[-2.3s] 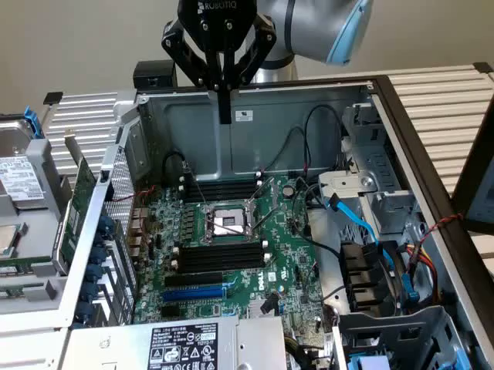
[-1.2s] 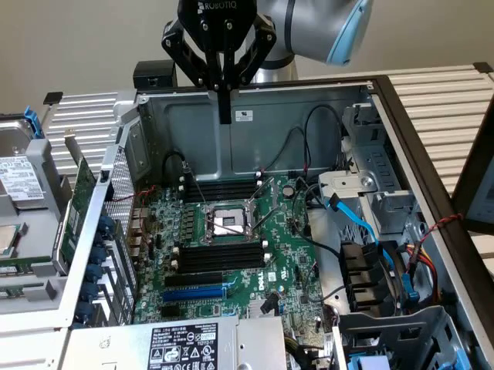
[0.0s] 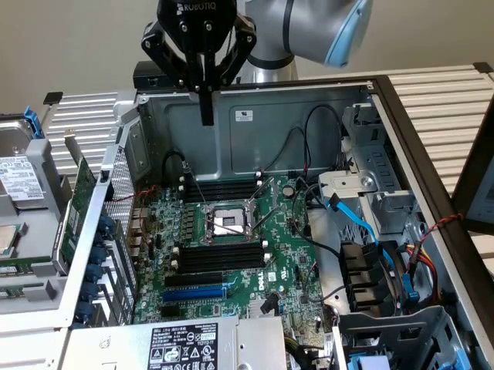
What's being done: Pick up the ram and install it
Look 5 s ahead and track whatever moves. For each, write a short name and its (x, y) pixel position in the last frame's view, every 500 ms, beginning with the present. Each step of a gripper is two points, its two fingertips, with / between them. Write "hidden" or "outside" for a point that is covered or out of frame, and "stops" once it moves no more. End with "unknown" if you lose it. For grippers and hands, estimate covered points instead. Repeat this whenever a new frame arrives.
black Robotiq gripper: (205, 125)/(211, 125) (188, 127)/(194, 126) (170, 128)/(176, 128) (151, 130)/(157, 129) (132, 132)/(139, 131) (114, 133)/(120, 133) (95, 136)/(101, 135) (77, 138)/(83, 138) (58, 140)/(64, 140) (40, 142)/(46, 142) (21, 144)/(27, 144)

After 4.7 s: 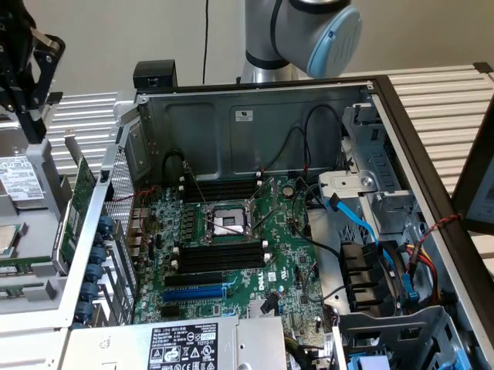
black Robotiq gripper: (32, 143)/(39, 143) (13, 145)/(19, 144) outside outside outside outside outside outside outside outside outside

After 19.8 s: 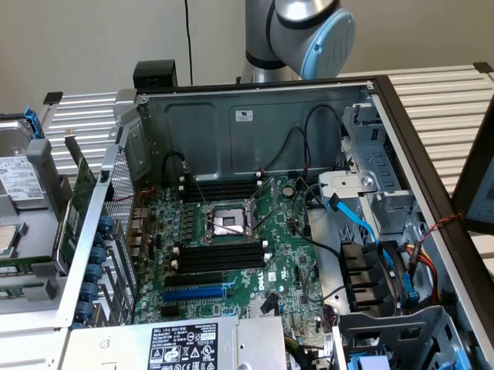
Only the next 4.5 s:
black Robotiq gripper: outside (0, 253)/(2, 230) (0, 258)/(3, 234) (0, 266)/(5, 242) (3, 274)/(9, 250) (5, 283)/(13, 258) (8, 291)/(17, 267) (9, 295)/(19, 272) (10, 297)/(20, 278) (13, 299)/(21, 285)

